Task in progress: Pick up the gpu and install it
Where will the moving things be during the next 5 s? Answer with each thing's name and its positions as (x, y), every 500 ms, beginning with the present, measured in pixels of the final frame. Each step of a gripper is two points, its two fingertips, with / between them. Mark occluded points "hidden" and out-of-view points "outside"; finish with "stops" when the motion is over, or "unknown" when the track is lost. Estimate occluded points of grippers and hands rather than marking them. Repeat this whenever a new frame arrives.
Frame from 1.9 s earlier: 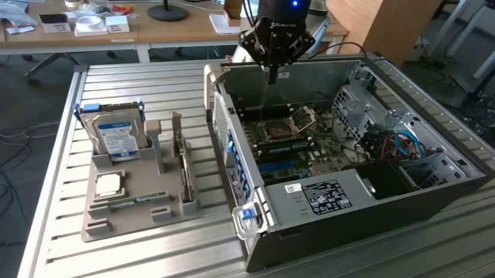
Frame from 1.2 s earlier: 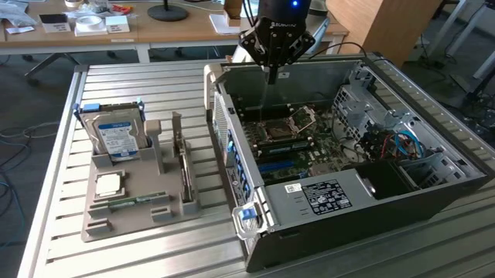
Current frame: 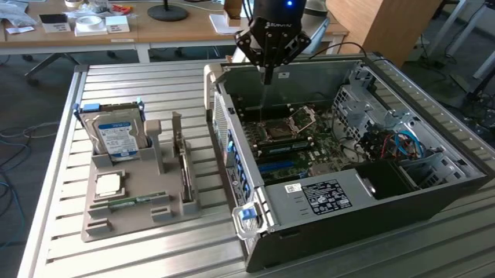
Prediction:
gripper: (266, 82)/(265, 82) (262, 82)/(262, 82) (257, 83)/(256, 83) (250, 83)/(250, 83) (241, 84)/(241, 84) (232, 84)/(231, 84) (221, 85)/(221, 85) (211, 86)/(210, 86) (200, 86)/(199, 86) (191, 87)/(190, 87) (182, 88)/(181, 88)

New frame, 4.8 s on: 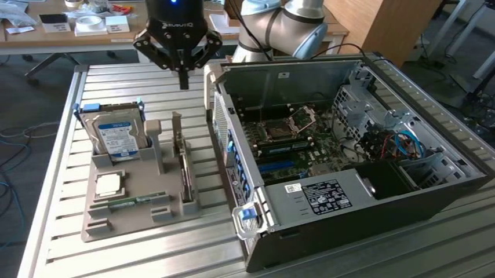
gripper: (185, 88)/(185, 88) (178, 88)/(178, 88) (175, 89)/(175, 89) (175, 89)/(175, 89) (175, 92)/(174, 92) (175, 96)/(174, 96) (175, 99)/(174, 100) (175, 101)/(175, 101) (175, 102)/(175, 102) (175, 105)/(175, 105) (175, 108)/(174, 108)

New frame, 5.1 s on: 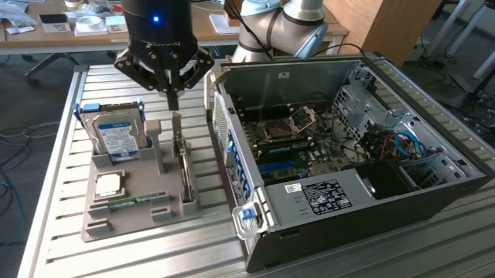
gripper: (175, 109)/(174, 109) (175, 111)/(174, 111) (175, 111)/(174, 112) (175, 111)/(174, 112) (176, 111)/(174, 112) (181, 111)/(168, 112) (185, 111)/(164, 112) (186, 115)/(165, 116) (186, 119)/(166, 120) (186, 123)/(166, 125) (187, 127)/(167, 128)

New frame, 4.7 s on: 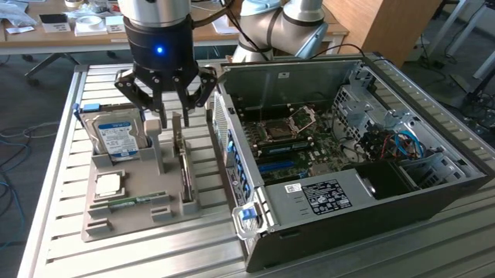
gripper: (186, 125)/(167, 126) (187, 128)/(167, 130) (187, 132)/(168, 134) (188, 136)/(169, 137) (188, 139)/(169, 140) (188, 141)/(170, 143) (188, 144)/(170, 145) (189, 146)/(170, 147) (189, 147)/(171, 148) stops

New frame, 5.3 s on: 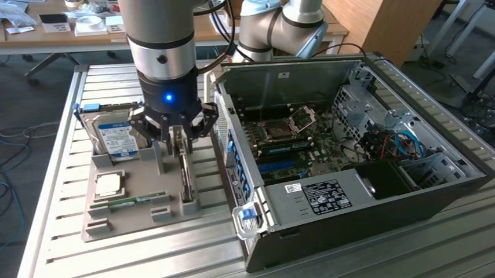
gripper: (191, 151)/(173, 152) (191, 151)/(173, 152) (191, 153)/(173, 155) (191, 156)/(174, 158) (192, 159)/(174, 161) (192, 160)/(175, 161) (192, 161)/(175, 163) (192, 163)/(175, 165) stops

